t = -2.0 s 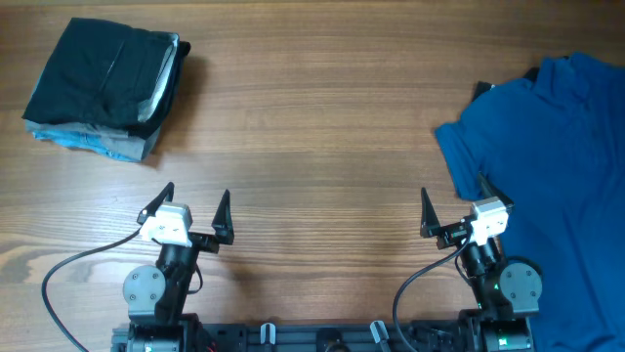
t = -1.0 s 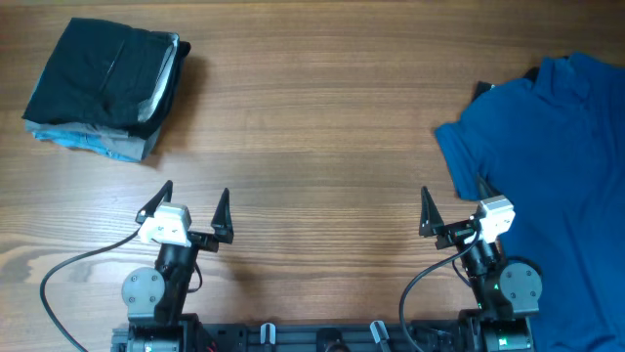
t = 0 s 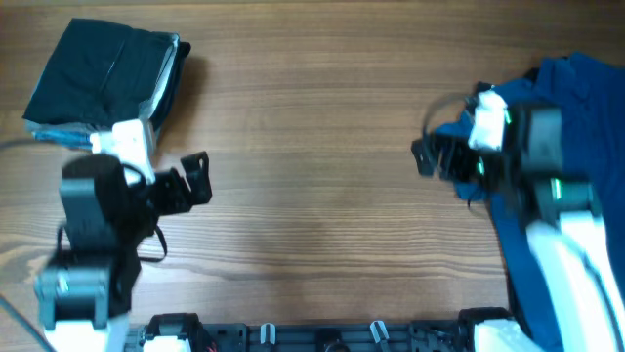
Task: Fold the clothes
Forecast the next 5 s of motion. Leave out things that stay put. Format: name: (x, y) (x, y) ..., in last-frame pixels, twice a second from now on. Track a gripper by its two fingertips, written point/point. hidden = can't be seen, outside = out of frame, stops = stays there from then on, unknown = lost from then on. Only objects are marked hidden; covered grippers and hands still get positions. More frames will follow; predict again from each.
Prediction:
blue polo shirt: (561, 194) (565, 195) (570, 196) (555, 201) (461, 218) (410, 226) (397, 216) (375, 201) (352, 188) (327, 181) (316, 178)
robot's left gripper: (149, 166)/(204, 158) (162, 156)/(214, 147) (163, 160)/(215, 150) (160, 158)/(213, 148) (131, 134)/(190, 124) (288, 130)/(295, 133) (339, 160)/(339, 160) (221, 130)/(221, 130) (303, 118)/(303, 118) (204, 106)/(205, 106) (218, 98)/(227, 96)
robot's right gripper: (414, 146)/(458, 149) (418, 118)/(458, 130) (448, 141)/(449, 141) (474, 68)/(475, 68) (259, 211)/(288, 182) (439, 109)/(476, 122) (427, 123)/(461, 138) (427, 131)/(467, 147) (423, 129)/(463, 146) (430, 110)/(464, 127) (420, 169)/(421, 169)

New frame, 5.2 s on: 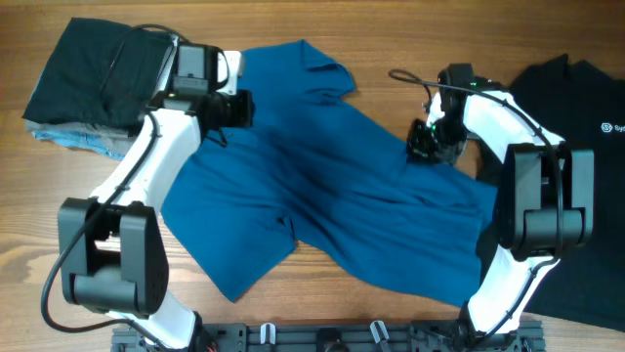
blue polo shirt: (316, 178) (326, 176) (321, 175) (318, 174) (317, 174) (337, 155) (340, 152) (331, 155) (320, 159) (309, 162) (328, 167)
robot's left gripper: (240, 106)/(254, 106) (272, 108)/(288, 112) (266, 110)/(269, 111) (235, 106)/(253, 103) (217, 111)/(248, 108) (214, 121)/(250, 118) (216, 141)/(245, 138) (204, 226)/(213, 222) (159, 234)/(159, 233) (163, 197)/(174, 188) (227, 111)/(243, 108)
robot's right gripper: (408, 154)/(408, 154) (418, 100)/(429, 104) (467, 129)/(468, 130) (528, 132)/(542, 146) (451, 133)/(474, 145) (518, 58)/(519, 59) (507, 82)/(514, 97) (462, 116)/(473, 128) (459, 161)/(475, 175) (467, 189)/(467, 190) (519, 160)/(533, 177)

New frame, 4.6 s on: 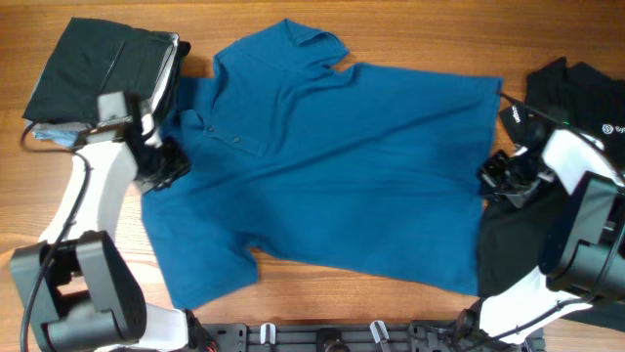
blue polo shirt: (314, 164) (332, 168) (318, 168) stops
robot's left gripper: (178, 173)/(190, 166) (235, 114)/(244, 113) (197, 109)/(202, 106) (204, 108)/(217, 103) (199, 118)/(221, 112) (195, 117)/(220, 110) (196, 123)/(221, 116) (170, 151)/(200, 139) (140, 201)/(166, 181) (138, 183)/(166, 165) (142, 197)/(173, 185)
robot's right gripper: (483, 194)/(483, 195) (517, 150)/(531, 166) (487, 153)/(502, 166) (472, 124)/(473, 125) (470, 114)/(478, 122) (489, 217)/(490, 219) (537, 219)/(537, 219) (535, 156)/(544, 173) (464, 218)/(477, 235) (463, 199)/(478, 215) (460, 194)/(475, 210)

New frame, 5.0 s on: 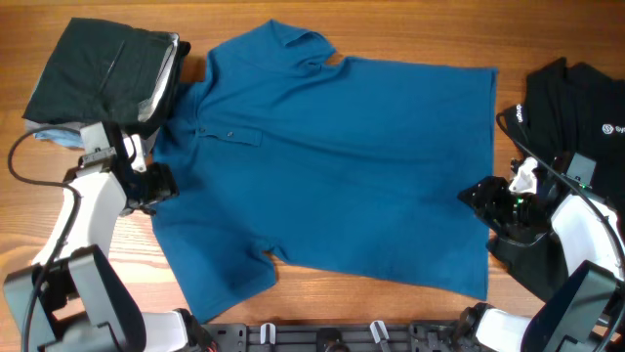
robot's left gripper: (142, 197)/(173, 185) (145, 191)/(171, 183) (152, 178)/(183, 176) (156, 182)/(170, 180) (152, 189)/(172, 185) (140, 189)/(159, 180) (151, 196)/(171, 187) (160, 186)/(168, 184) (156, 185)/(157, 185) (149, 183)/(149, 183) (147, 187)/(148, 187)
robot's right gripper: (460, 194)/(475, 210) (460, 194)/(475, 210) (460, 193)/(474, 211) (460, 194)/(473, 212) (460, 194)/(473, 212) (460, 194)/(473, 211) (459, 194)/(473, 211) (459, 194)/(473, 211) (462, 195)/(473, 210) (467, 206)/(483, 221) (456, 203)/(473, 219)

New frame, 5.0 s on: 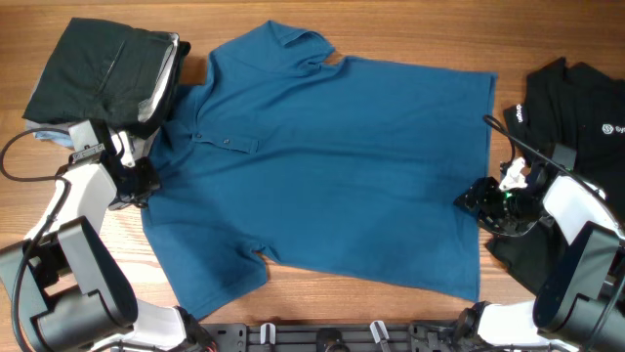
blue polo shirt: (312, 170) (312, 170) (312, 170) (315, 154) (305, 170) (318, 180) (336, 165) (330, 166) (330, 166) (320, 173) (312, 178)
robot's left gripper: (147, 187)/(148, 187) (147, 186)/(147, 186) (147, 186)/(147, 186) (130, 151)/(130, 151) (30, 140)/(30, 140) (40, 104)/(41, 104) (207, 55)/(209, 54) (184, 71)/(221, 63) (216, 147)/(223, 146) (191, 184)/(191, 184) (184, 188)/(184, 188)
robot's right gripper: (456, 203)/(473, 219) (470, 220)/(475, 224) (469, 213)/(470, 213) (528, 156)/(529, 156) (603, 127)/(604, 127) (616, 110)/(617, 110) (535, 65)/(537, 66) (508, 93)/(515, 99) (504, 107)/(512, 112) (522, 103)/(536, 112) (463, 124)/(463, 124)

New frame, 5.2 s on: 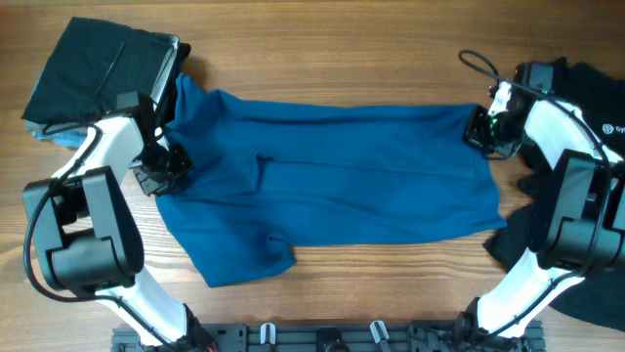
blue polo shirt: (312, 178) (314, 181) (314, 181) (317, 180) (330, 174) (334, 173) (334, 173) (337, 172) stops
robot's left gripper: (182, 188)/(187, 186) (180, 189)/(191, 183) (169, 161)/(186, 153) (171, 153)/(188, 144) (177, 146)/(195, 138) (174, 140)/(195, 130) (191, 126)/(202, 124) (187, 145)/(210, 140) (184, 145)/(213, 139) stops
robot's right gripper: (464, 140)/(465, 140) (515, 154)/(518, 156) (485, 108)/(505, 117) (465, 114)/(479, 119) (492, 97)/(493, 97) (503, 88)/(521, 98) (467, 127)/(476, 134) (473, 154)/(477, 157) (520, 136)/(533, 150) (567, 167)/(567, 167) (558, 104)/(566, 117)

